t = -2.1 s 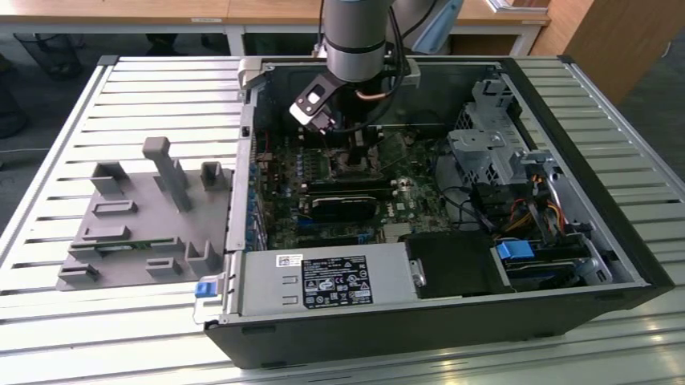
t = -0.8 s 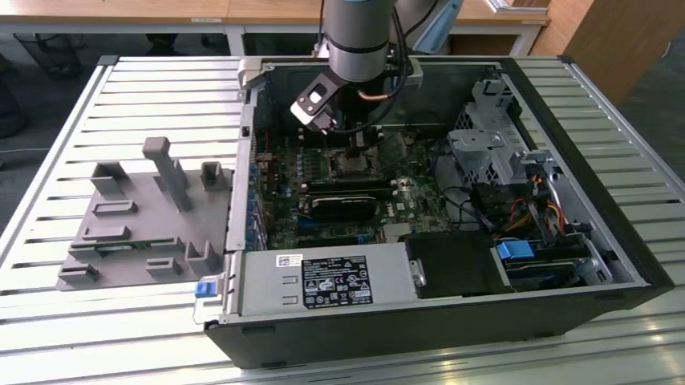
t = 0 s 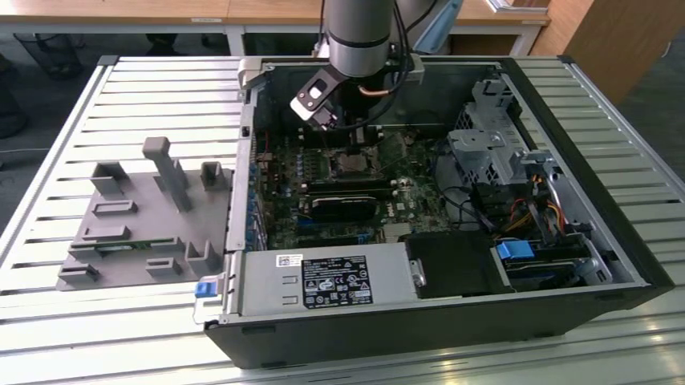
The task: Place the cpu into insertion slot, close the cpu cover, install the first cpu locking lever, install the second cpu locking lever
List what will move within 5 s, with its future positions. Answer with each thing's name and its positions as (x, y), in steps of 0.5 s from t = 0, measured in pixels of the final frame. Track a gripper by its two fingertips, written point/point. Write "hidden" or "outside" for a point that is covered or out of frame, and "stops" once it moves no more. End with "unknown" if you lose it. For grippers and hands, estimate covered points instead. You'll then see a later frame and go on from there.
gripper: (354, 156)/(354, 155) (354, 154)/(354, 154) (354, 152)/(354, 152) (354, 149)/(354, 149) (355, 144)/(355, 144) (356, 137)/(356, 137) (356, 138)/(356, 138) (356, 141)/(356, 141) (360, 142)/(360, 141) (368, 141)/(367, 141) (369, 139)/(369, 139)

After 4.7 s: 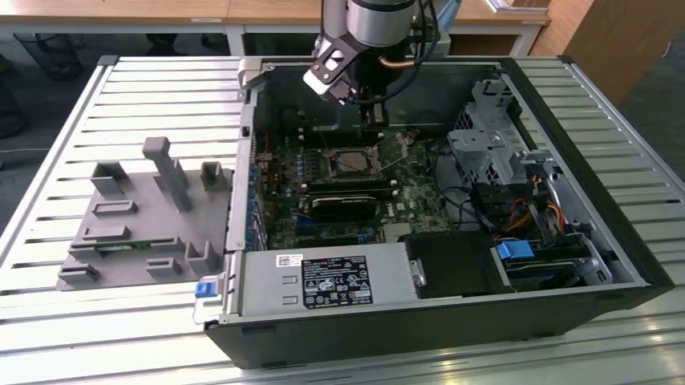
gripper: (368, 140)/(368, 139) (373, 139)/(373, 139) (380, 139)/(380, 139) (384, 140)/(384, 139) (385, 140)/(385, 139) (390, 140)/(389, 140) (394, 140)/(394, 140) (398, 141)/(398, 141) (401, 141)/(401, 141) stops

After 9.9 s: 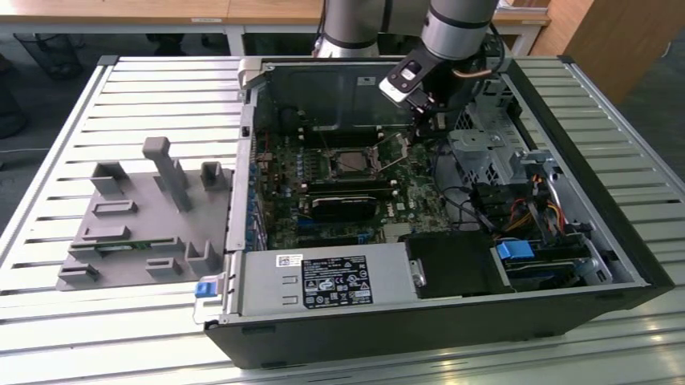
metal CPU socket cover: (392, 152) (392, 152) (392, 152) (392, 152) (391, 151) (390, 149) (388, 148) (386, 147) (383, 147) (378, 147) (372, 147)
gripper: (417, 144)/(417, 144) (417, 145)/(417, 144) (416, 146)/(416, 145) (416, 147)/(416, 147) (414, 147)/(414, 147) (410, 147)/(410, 147) (406, 148)/(406, 147) (402, 148)/(402, 147) (396, 148)/(396, 148) (392, 148)/(391, 148) (387, 148)/(387, 148)

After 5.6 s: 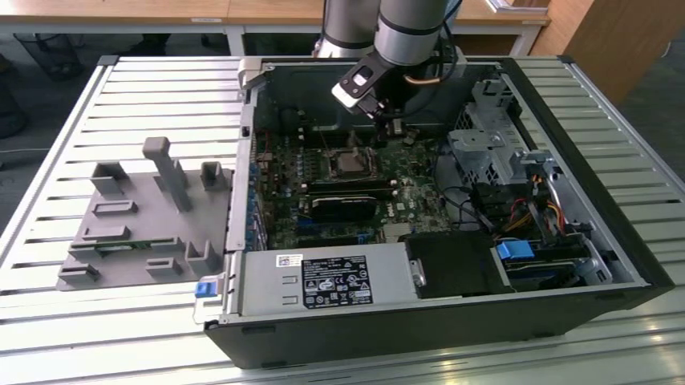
metal CPU socket cover: (363, 150) (358, 155) (352, 160) stops
gripper: (381, 149)/(381, 148) (376, 149)/(376, 148) (370, 149)/(370, 149) (366, 152)/(366, 152) (361, 155)/(361, 154) (353, 156)/(353, 155) (347, 157)/(347, 157) (344, 159)/(344, 159) stops

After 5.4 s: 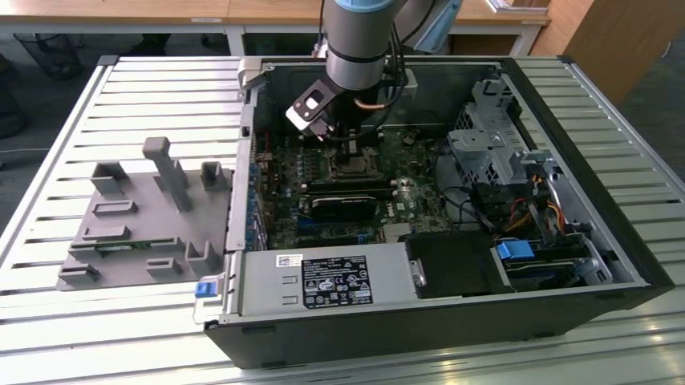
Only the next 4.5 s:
gripper: (343, 164)/(343, 164) (345, 163)/(345, 163) (346, 159)/(346, 159) (346, 158)/(346, 158) (349, 158)/(349, 157) (352, 158)/(352, 157) (353, 158)/(353, 157) (353, 157)/(353, 156) (353, 154)/(353, 154) (354, 150)/(354, 150)

